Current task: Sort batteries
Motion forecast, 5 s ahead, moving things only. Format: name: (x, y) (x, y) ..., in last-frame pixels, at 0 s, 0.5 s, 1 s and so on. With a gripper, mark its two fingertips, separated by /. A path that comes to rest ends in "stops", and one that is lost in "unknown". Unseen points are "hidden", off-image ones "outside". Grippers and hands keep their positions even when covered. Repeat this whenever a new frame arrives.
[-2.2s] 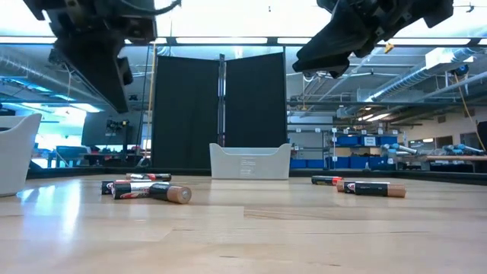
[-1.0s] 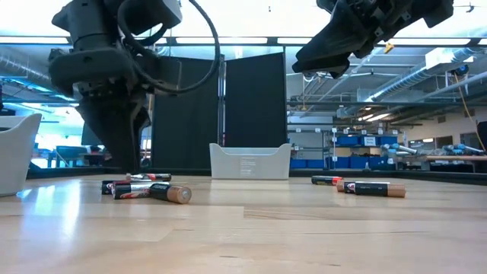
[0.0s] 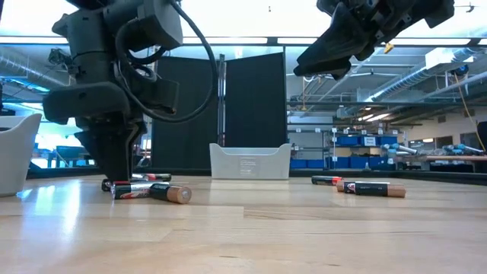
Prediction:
silver and black battery: (126, 185) (185, 129) (243, 72) (255, 50) (263, 35) (266, 24) (268, 13) hidden hidden hidden hidden
robot's left gripper: (121, 193)/(119, 194) (185, 140)/(185, 139) (244, 75)/(244, 71) (256, 51)/(255, 46) (265, 33)/(264, 28) (266, 31)/(266, 26) (268, 33)/(266, 19) (269, 36)/(267, 23) (268, 40)/(268, 30) stops
robot's right gripper: (301, 63)/(297, 73) (295, 85)/(293, 93) (277, 22)/(274, 39) (271, 26)/(272, 44) (267, 16)/(268, 32) (266, 18)/(266, 24) (270, 6)/(270, 13) outside outside outside outside

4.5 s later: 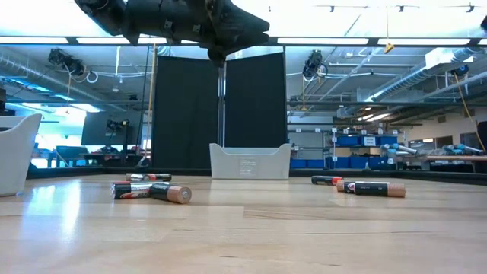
robot's left gripper: (267, 37)/(268, 26) (267, 38)/(267, 27) (267, 38)/(267, 27) (267, 38)/(267, 27) (266, 40)/(267, 30) (266, 40)/(267, 30) (267, 38)/(266, 26) (268, 32)/(267, 21) (246, 67)/(246, 58) (168, 111)/(168, 106) (133, 151)/(134, 149)
robot's right gripper: outside outside outside outside outside outside outside (441, 101)/(440, 101) (350, 137)/(350, 138) (324, 113)/(323, 113) (314, 114)/(314, 114)

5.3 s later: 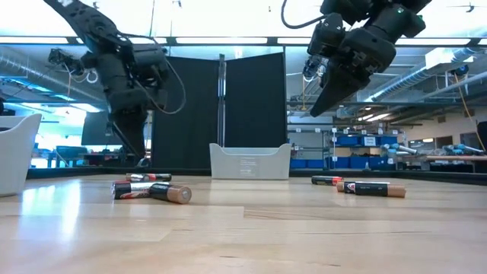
copper and black battery: (141, 177) (141, 177) (141, 177) (141, 173) (167, 151) (216, 132) (236, 142) hidden hidden hidden hidden
robot's left gripper: (142, 158)/(143, 155) (141, 169)/(143, 166) (141, 179)/(143, 179) (141, 180)/(142, 181) (175, 146)/(175, 146) (227, 124)/(227, 124) (238, 154)/(238, 154) (241, 166)/(241, 166) (241, 169)/(242, 169) (242, 169)/(244, 169) (256, 145)/(259, 144)

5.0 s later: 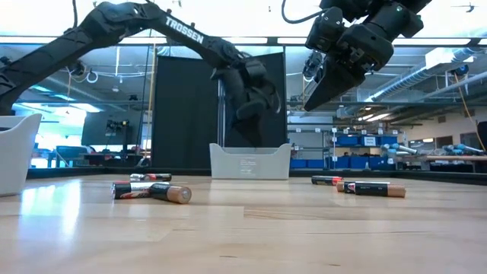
red and black battery: (327, 180) (327, 180) (327, 180) (327, 180) (327, 180) (327, 180) (327, 180) (328, 176) (304, 148) (287, 126) (286, 125)
robot's left gripper: (256, 145)/(259, 144) (292, 120)/(295, 118) (293, 126)/(296, 125) (258, 92)/(260, 90) (219, 92)/(220, 90) (216, 96)/(217, 93) (216, 96)/(217, 93) (216, 97)/(217, 94) (218, 112)/(217, 106) (252, 122)/(252, 100) (278, 127)/(278, 103)
robot's right gripper: (308, 108)/(307, 109) (310, 109)/(309, 110) (318, 129)/(318, 129) (344, 151)/(345, 152) (342, 171)/(347, 171) (341, 186)/(347, 184) (340, 188)/(343, 188) (345, 185)/(346, 186) (302, 136)/(303, 139) (298, 131)/(299, 134) (297, 129)/(298, 132)

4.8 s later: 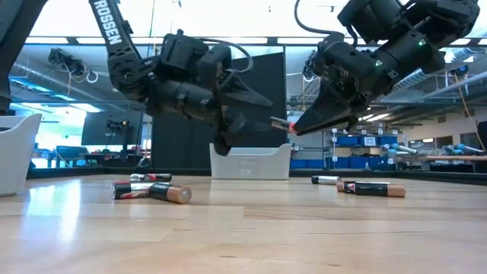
red and black battery: (286, 126) (285, 125) (233, 101) (182, 78) (131, 54) hidden hidden hidden hidden hidden hidden
robot's left gripper: (271, 128)/(271, 105) (280, 133)/(281, 115) (282, 122)/(282, 117) (261, 80)/(260, 74) (135, 52)/(132, 45) outside outside outside outside (44, 91)/(43, 91) (160, 85)/(159, 84)
robot's right gripper: (297, 129)/(298, 132) (296, 128)/(297, 130) (296, 128)/(297, 131) (301, 133)/(304, 140) (302, 134)/(303, 140) (302, 135)/(303, 140) (302, 135)/(303, 140) (302, 135)/(303, 140) (302, 135)/(303, 140) (307, 127)/(307, 130) (311, 122)/(311, 126)

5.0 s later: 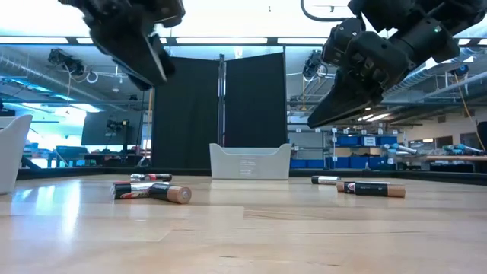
copper and black battery: (170, 193) (170, 193) (170, 193) (192, 168) (214, 143) (233, 127) (239, 143) hidden hidden hidden hidden
robot's left gripper: (160, 85)/(159, 84) (194, 123)/(178, 117) (187, 178)/(162, 178) (188, 198)/(172, 201) (232, 149)/(229, 149) (236, 119)/(237, 118) (241, 135)/(242, 135) (242, 160)/(242, 160) (242, 169)/(243, 169) (246, 160)/(249, 160) (259, 146)/(263, 146)
robot's right gripper: (311, 122)/(311, 126) (314, 126)/(314, 131) (316, 130)/(315, 134) (317, 133)/(316, 137) (325, 142)/(324, 145) (325, 143)/(325, 146) (324, 142)/(324, 145) (323, 142)/(323, 145) (324, 143)/(324, 146) (326, 145)/(326, 147) (329, 147)/(329, 149)

